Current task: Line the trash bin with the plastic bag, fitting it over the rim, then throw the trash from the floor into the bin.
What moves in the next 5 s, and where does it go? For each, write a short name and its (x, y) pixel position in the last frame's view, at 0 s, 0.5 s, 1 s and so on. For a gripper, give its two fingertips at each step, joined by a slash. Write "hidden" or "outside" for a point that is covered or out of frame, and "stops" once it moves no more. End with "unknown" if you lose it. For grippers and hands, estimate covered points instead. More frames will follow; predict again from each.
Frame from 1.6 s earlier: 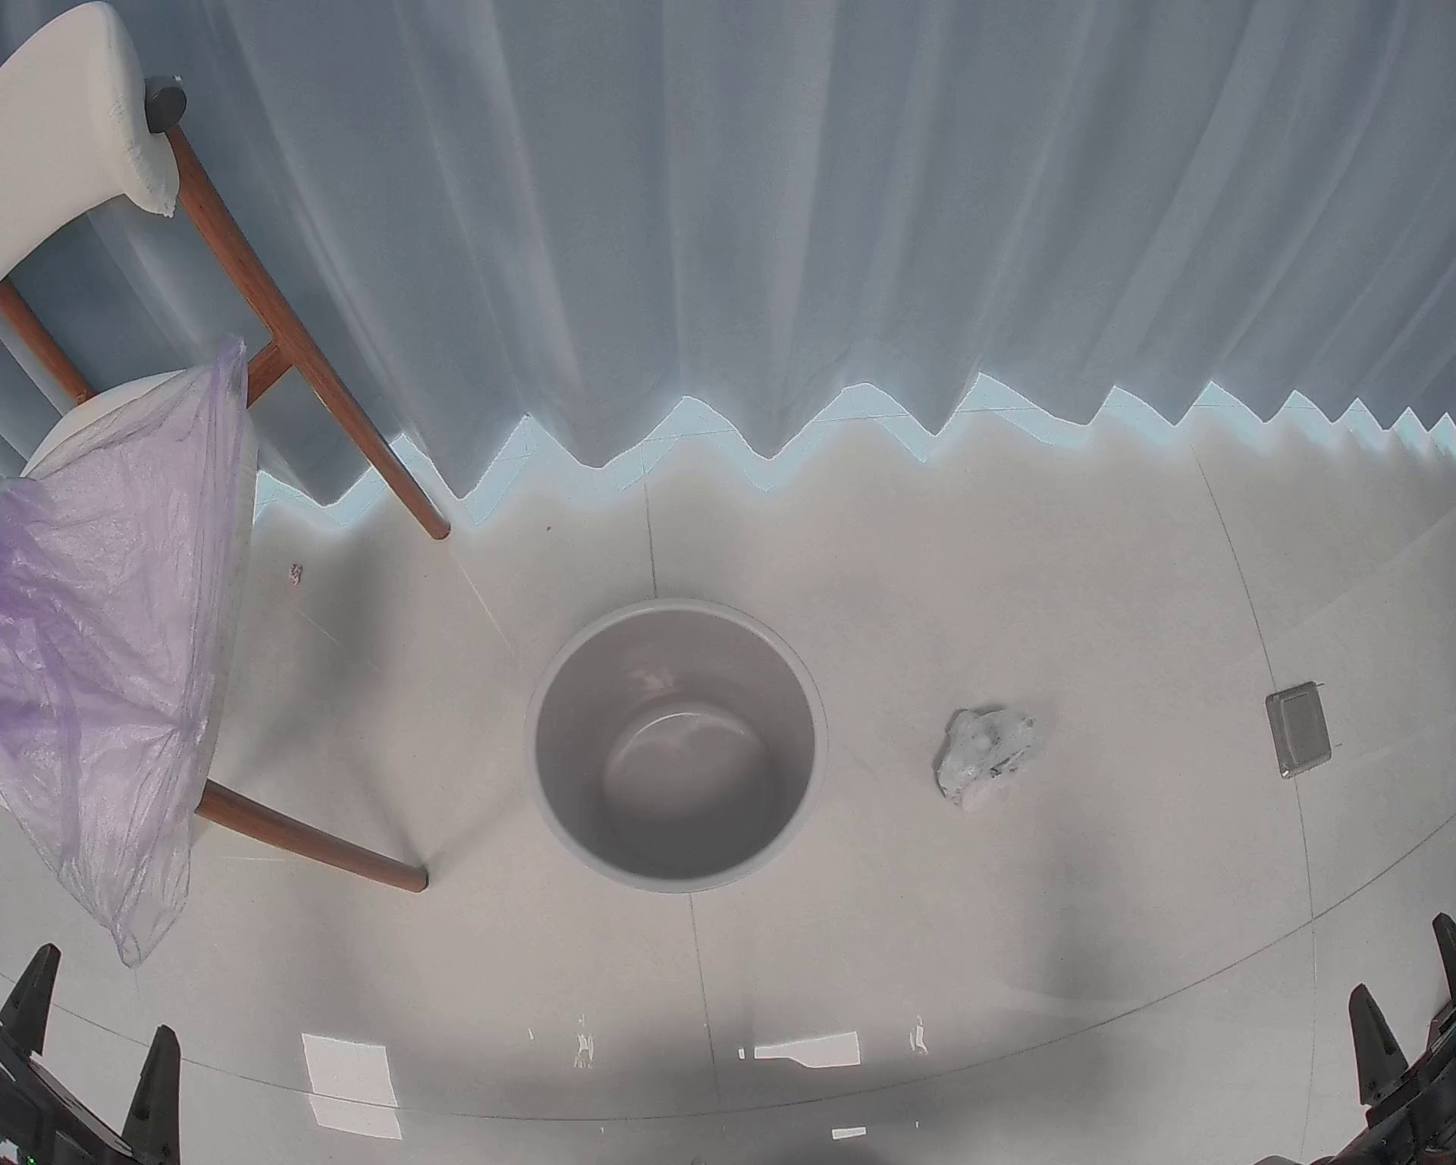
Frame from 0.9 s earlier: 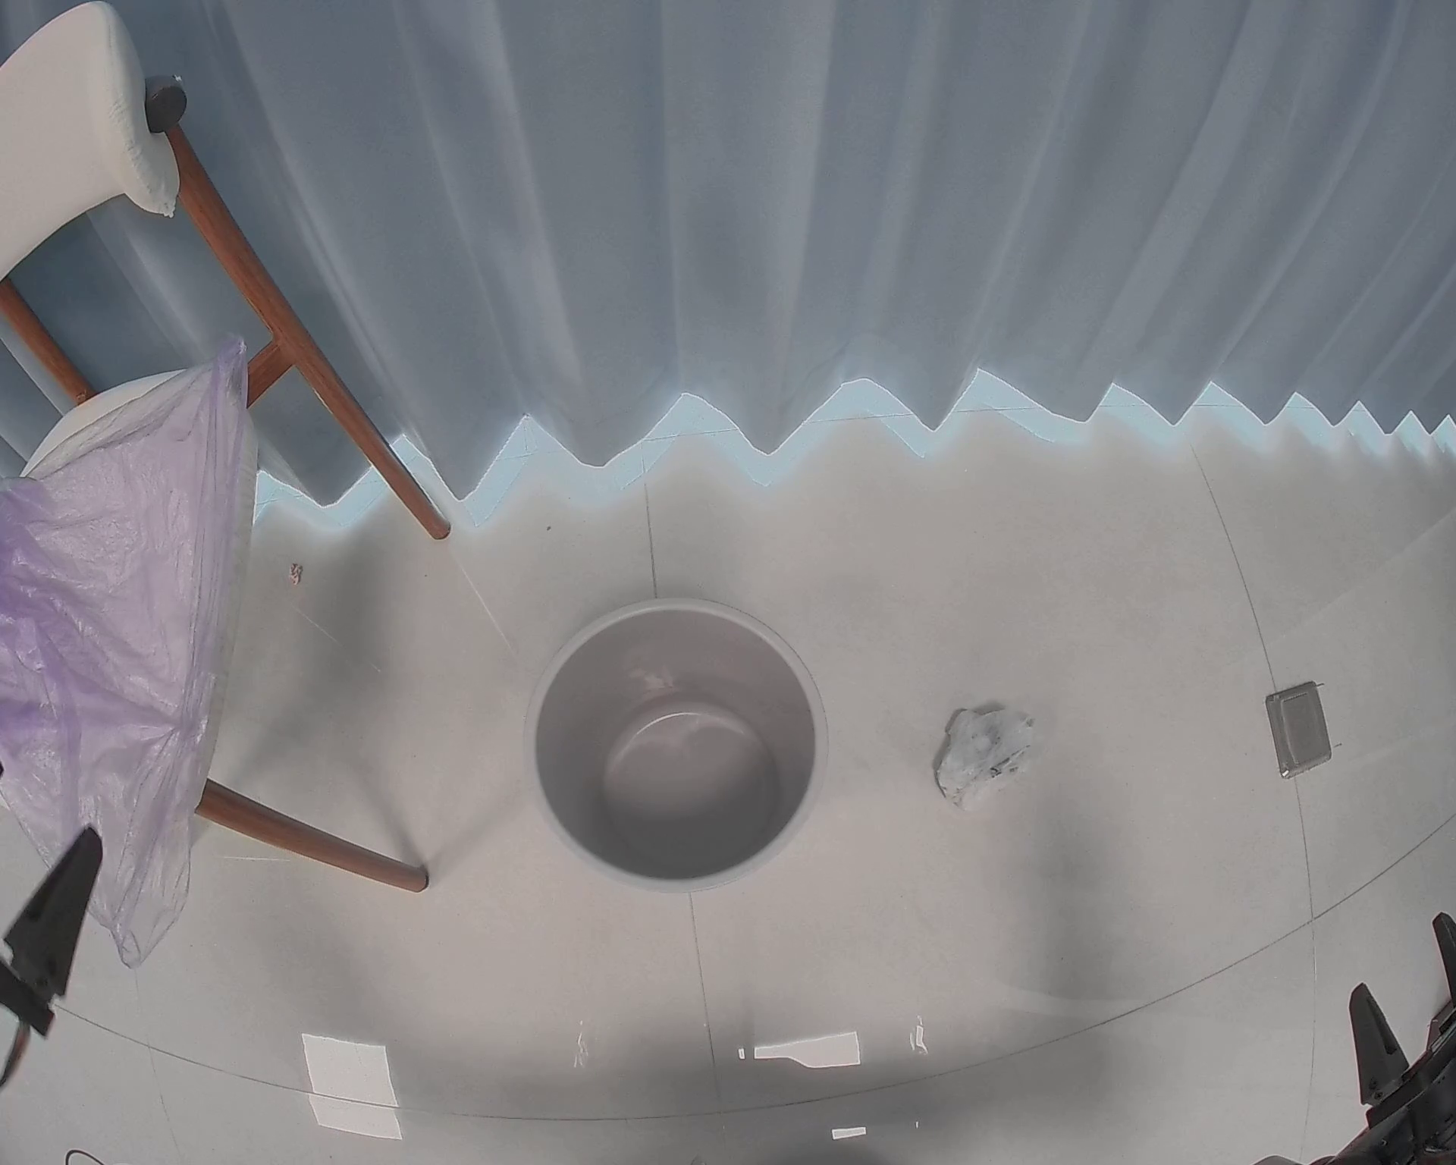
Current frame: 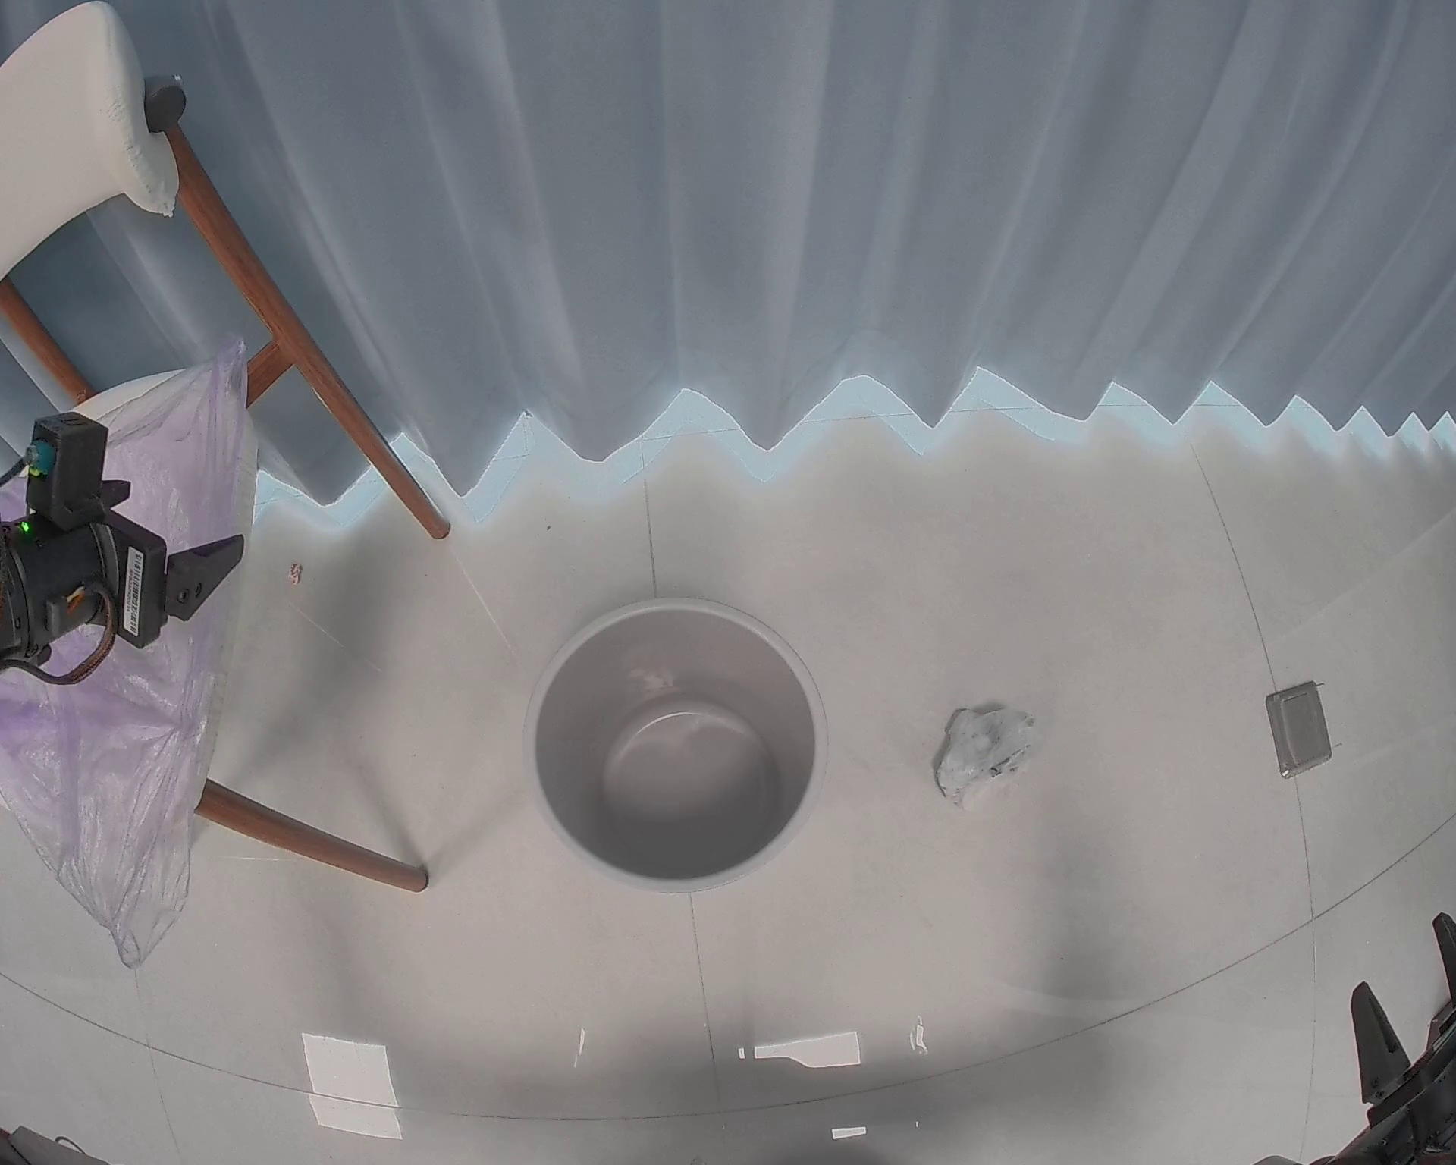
purple plastic bag: (107, 644) (107, 644) (107, 644) (113, 641) (130, 622) (154, 592) (192, 565) (289, 550) (387, 565) (487, 591) (551, 613)
robot's left gripper: (125, 488)/(231, 540) (145, 524)/(254, 574) (156, 530)/(265, 577) (164, 543)/(240, 574) (183, 489)/(190, 490) (182, 418)/(188, 418) (243, 310)/(248, 308) (360, 249)/(365, 245) (498, 312)/(505, 309) (621, 425)/(629, 424) (592, 476)/(600, 477)

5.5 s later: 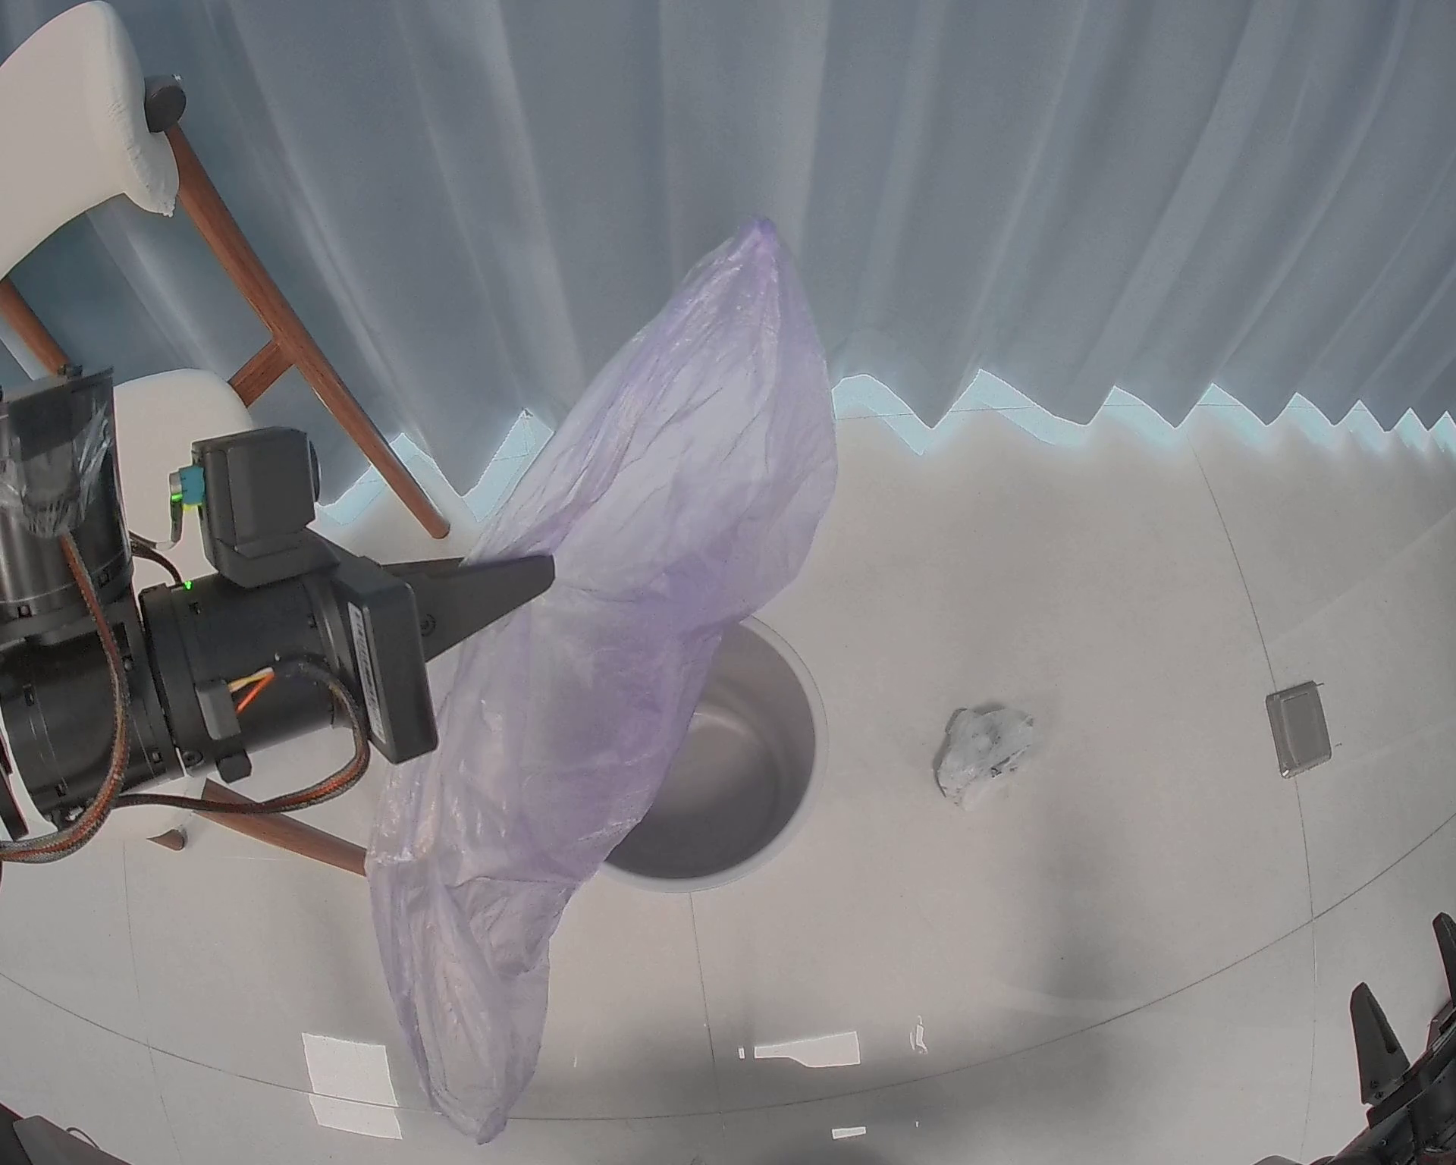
purple plastic bag: (596, 637) (601, 673) (603, 652) (618, 684) (634, 696) (644, 715) (646, 737) (641, 750) stops
robot's left gripper: (534, 559)/(541, 562) (546, 679)/(554, 685) (527, 678)/(535, 684) (568, 597)/(575, 600) (644, 575)/(652, 578) (729, 559)/(737, 562) (741, 689)/(749, 694) (716, 685)/(724, 690) (703, 676)/(711, 682) (690, 694)/(697, 700) (686, 696)/(693, 702)
robot's right gripper: (1356, 996)/(1431, 928) (1356, 996)/(1431, 928) (1356, 995)/(1431, 928) (1356, 995)/(1431, 928) (1352, 1000)/(1429, 929) (1351, 1001)/(1430, 928) (1353, 1001)/(1432, 923) (1371, 908)/(1432, 830) (1190, 787)/(1263, 752) (958, 719)/(1047, 711) (896, 708)/(985, 694)

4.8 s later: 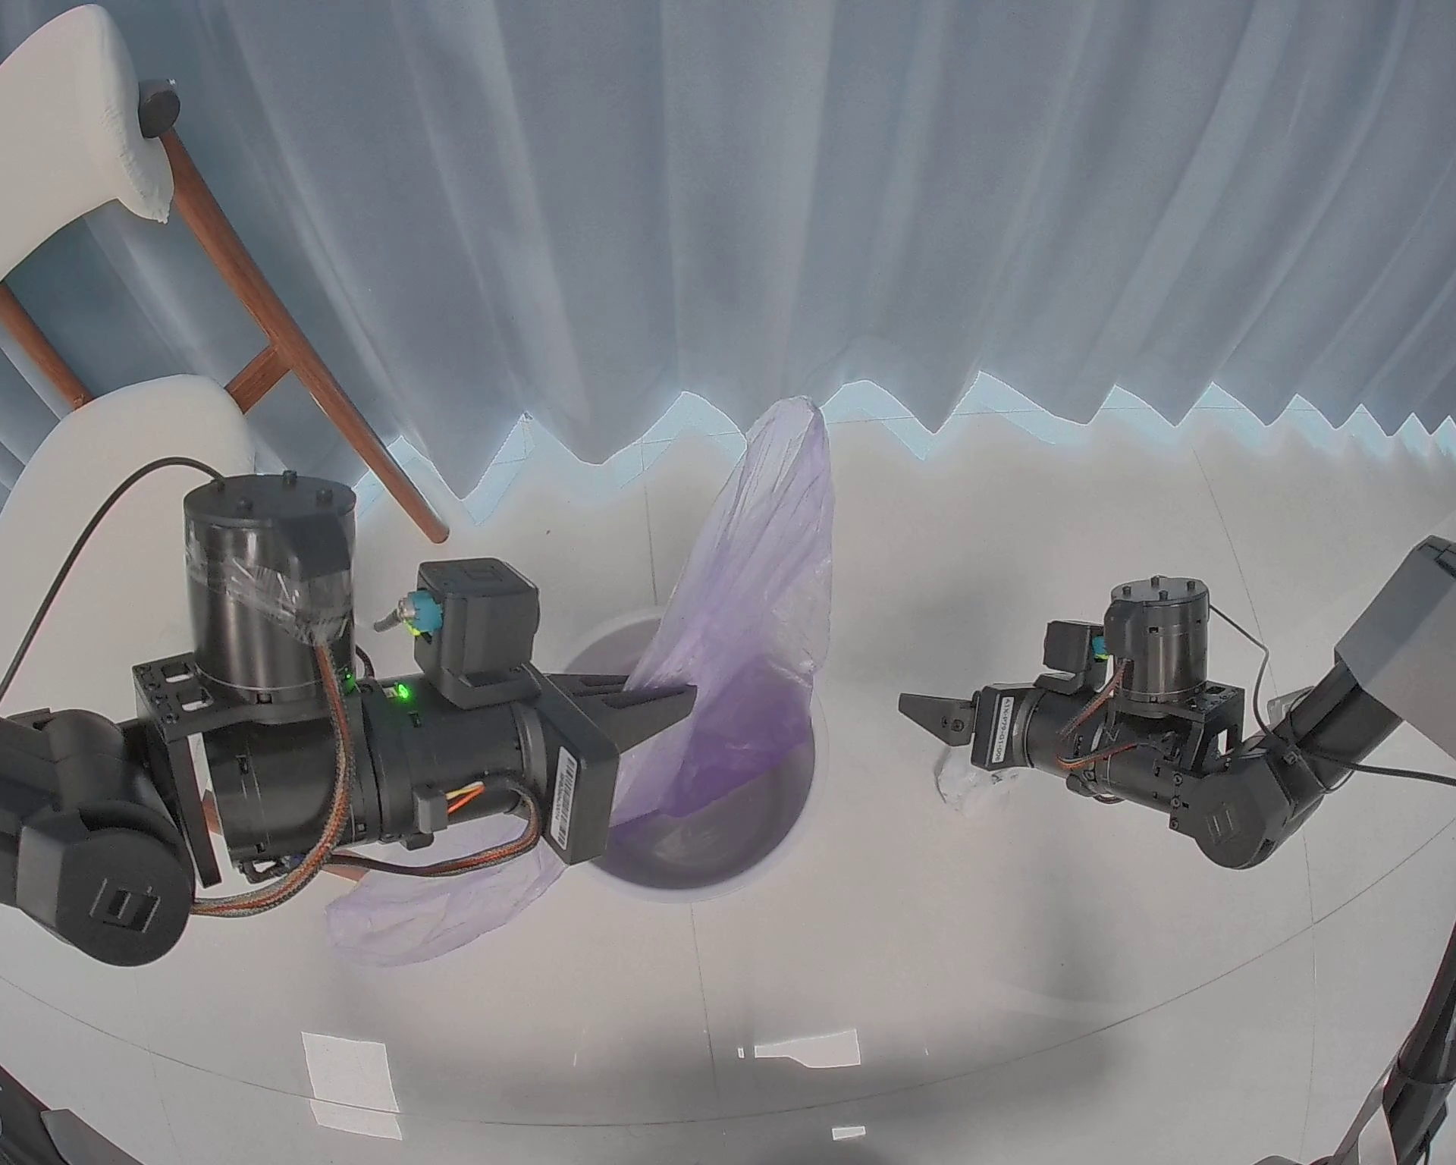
purple plastic bag: (637, 740) (639, 760) (641, 781) (629, 812) (644, 795) (648, 788) (648, 785) (642, 782) (639, 783) (642, 780) (658, 758)
robot's left gripper: (680, 684)/(687, 689) (693, 720)/(700, 725) (695, 725)/(702, 730) (700, 722)/(707, 728) (721, 685)/(728, 690) (750, 655)/(757, 660) stops
robot's right gripper: (904, 708)/(993, 700) (877, 680)/(967, 657) (809, 642)/(820, 638) (689, 801)/(695, 798) (761, 757)/(767, 755) (844, 849)/(850, 846) (659, 990)/(665, 986) (440, 961)/(447, 958) (382, 1003)/(388, 1001) (507, 858)/(514, 857) (602, 767)/(609, 767)

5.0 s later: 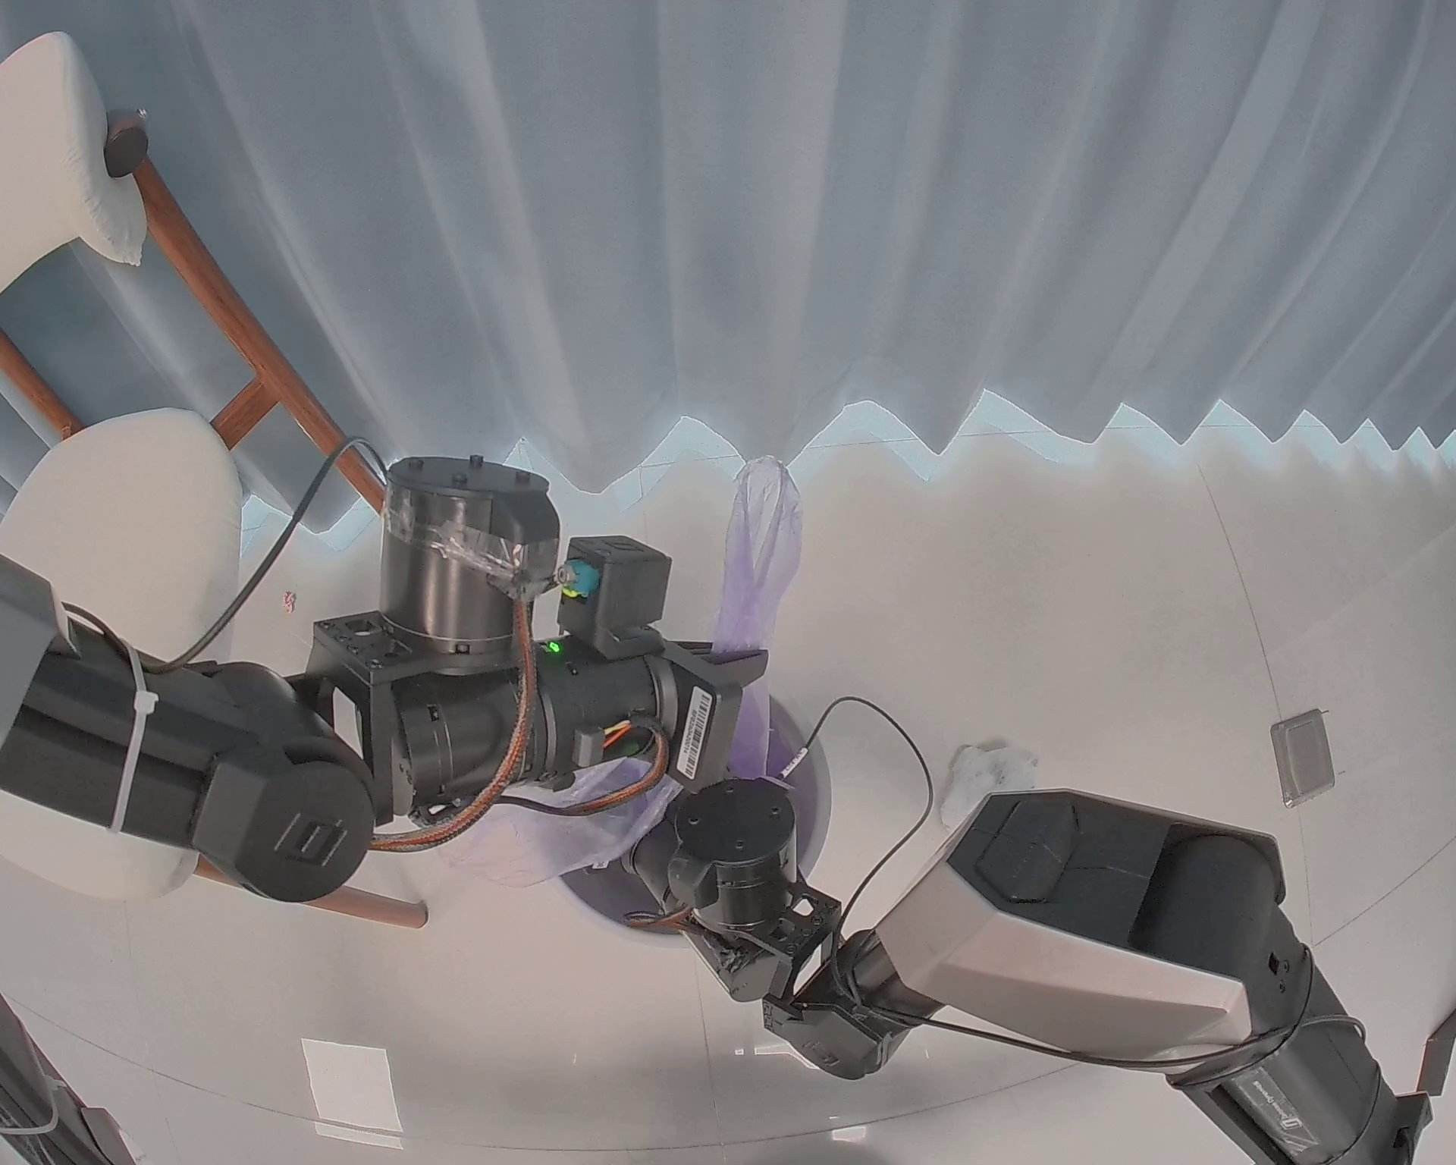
purple plastic bag: (658, 758) (655, 763) (653, 770) (654, 786) (655, 802) (656, 815) (658, 818) (661, 820) (664, 826) (666, 834) (664, 843)
robot's left gripper: (752, 648)/(759, 652) (736, 679)/(743, 683) (720, 686)/(727, 690) (704, 800)/(710, 806) (703, 824)/(709, 830) (698, 820)/(704, 826) (703, 811)/(710, 817) (707, 813)/(713, 819) (677, 796)/(747, 859) (539, 757)/(663, 819) (465, 779)/(559, 819)
robot's right gripper: (602, 767)/(609, 767) (649, 801)/(656, 801) (728, 970)/(735, 968) (898, 836)/(923, 839) (850, 757)/(960, 804) (853, 675)/(956, 740) (833, 725)/(939, 780) (830, 752)/(875, 775) (835, 745)/(841, 748) (845, 755)/(851, 758) (848, 764)/(854, 766)

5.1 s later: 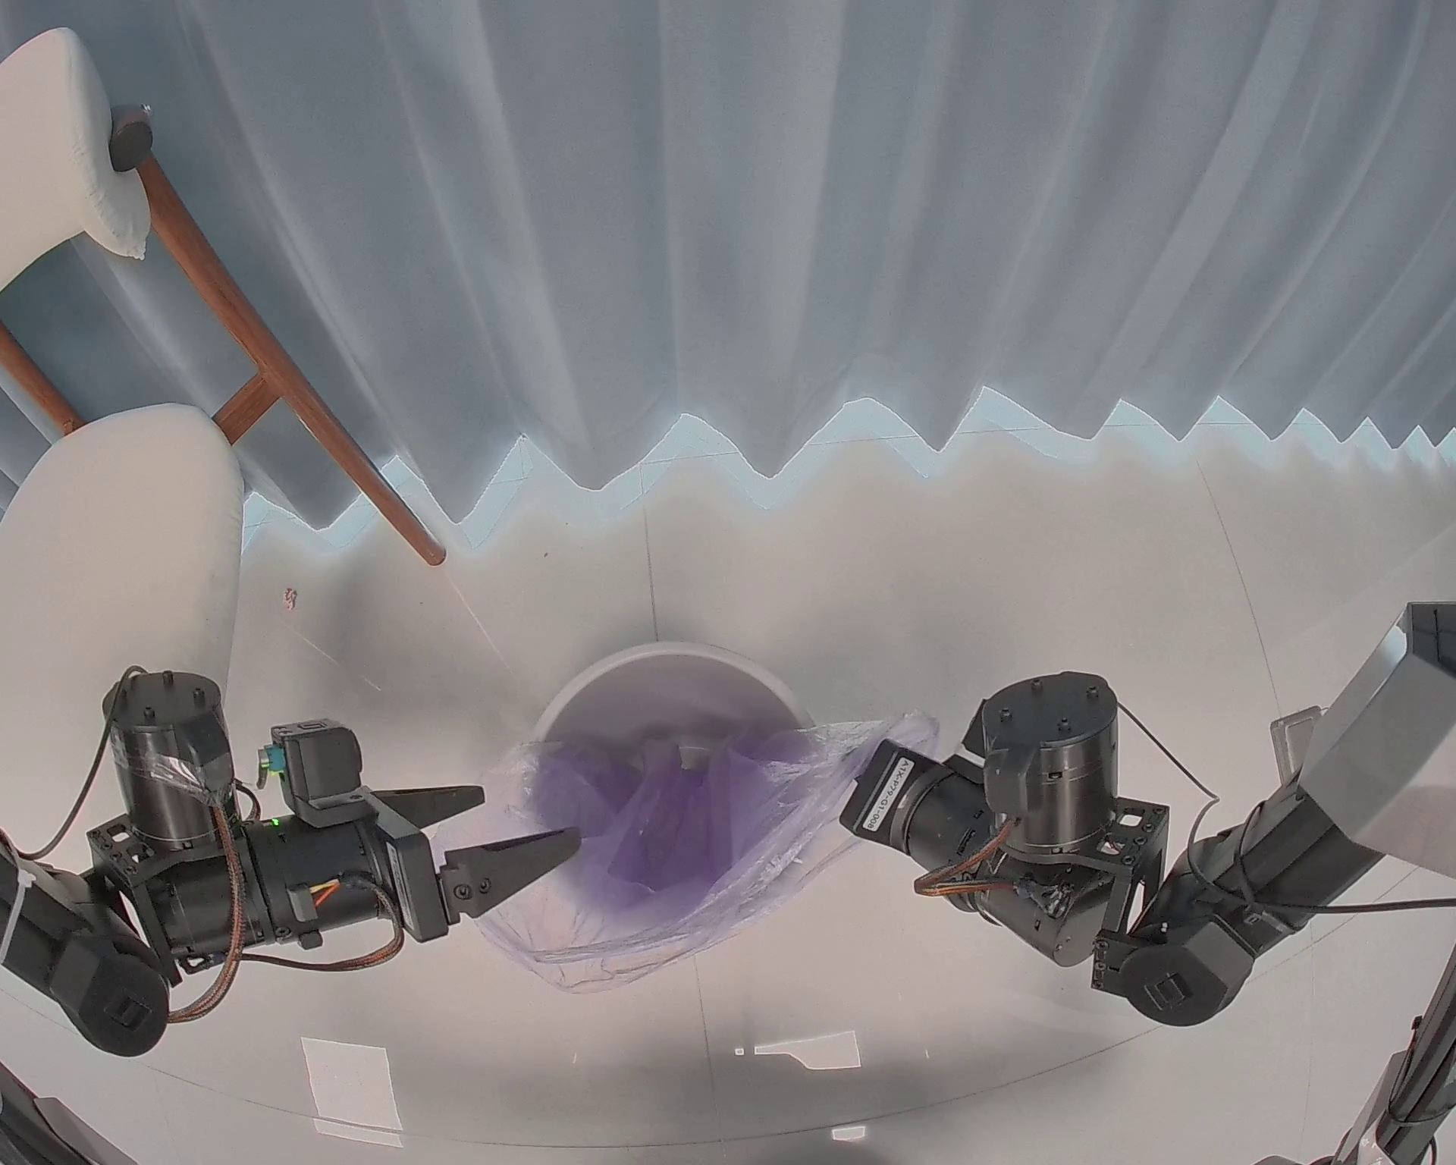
purple plastic bag: (664, 844) (662, 846) (660, 849) (660, 852) (662, 851) (664, 846) (664, 844) (669, 837) (675, 832) (680, 826) (690, 831)
robot's left gripper: (480, 789)/(571, 832) (491, 806)/(571, 927) (493, 835)/(546, 965) (509, 849)/(553, 972) (511, 869)/(549, 995) (512, 896)/(546, 1023) (505, 849)/(545, 963) (514, 776)/(559, 890) (488, 732)/(539, 841) (555, 793)/(562, 806) (603, 812)/(607, 815)
robot's right gripper: (848, 765)/(855, 767) (853, 773)/(859, 775) (855, 775)/(860, 777) (854, 776)/(860, 779) (849, 771)/(855, 774) (851, 762)/(856, 765) (853, 763)/(859, 765) (855, 765)/(860, 768) (857, 762)/(862, 765) (862, 756)/(868, 758) (867, 728)/(873, 730)

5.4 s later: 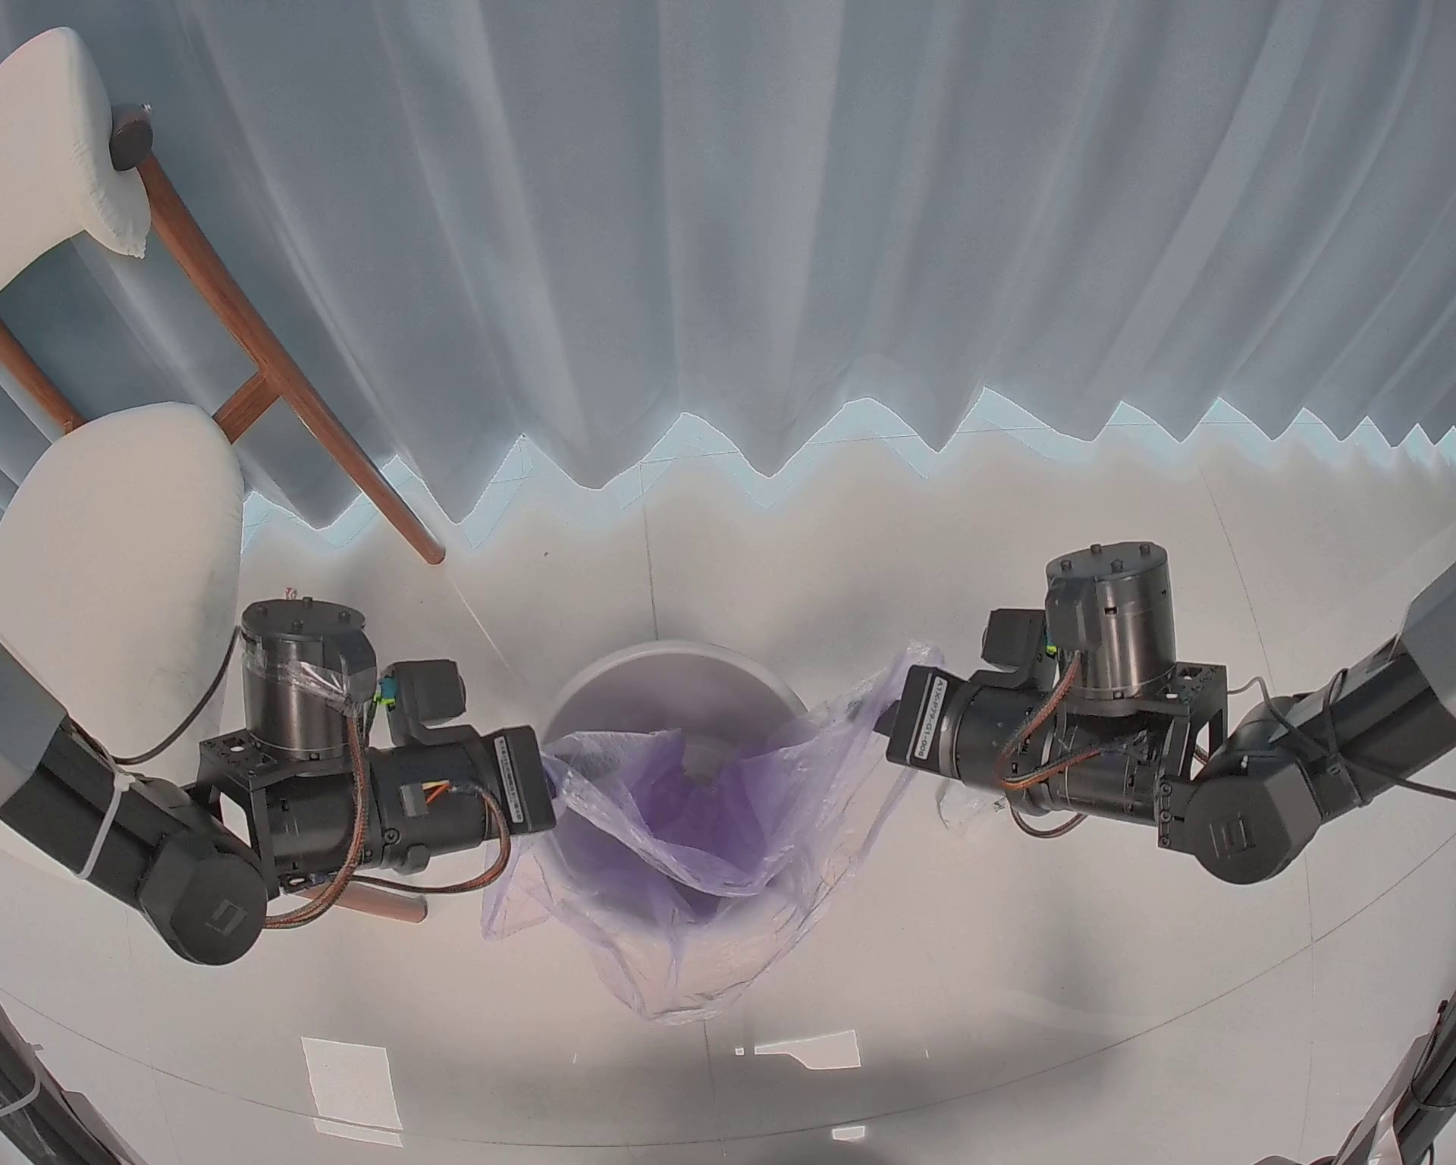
purple plastic bag: (698, 835) (693, 830) (686, 804) (690, 727) (690, 699) (688, 696) (685, 698) (673, 696) (667, 694) (679, 694) (689, 694)
robot's left gripper: (608, 759)/(613, 758) (611, 769)/(616, 767) (619, 727)/(624, 725) (591, 671)/(596, 668) (574, 657)/(579, 654) (573, 655)/(578, 652) (562, 662)/(567, 659) (531, 698)/(536, 695) (513, 732)/(518, 729) (506, 753)/(511, 749) (497, 780)/(501, 776)
robot's right gripper: (851, 721)/(857, 723) (834, 749)/(840, 750) (811, 716)/(817, 718) (847, 628)/(853, 629) (826, 610)/(883, 626) (780, 642)/(879, 668) (803, 717)/(818, 719) (827, 652)/(833, 653) (787, 543)/(793, 544) (872, 644)/(878, 645) (896, 693)/(901, 693)

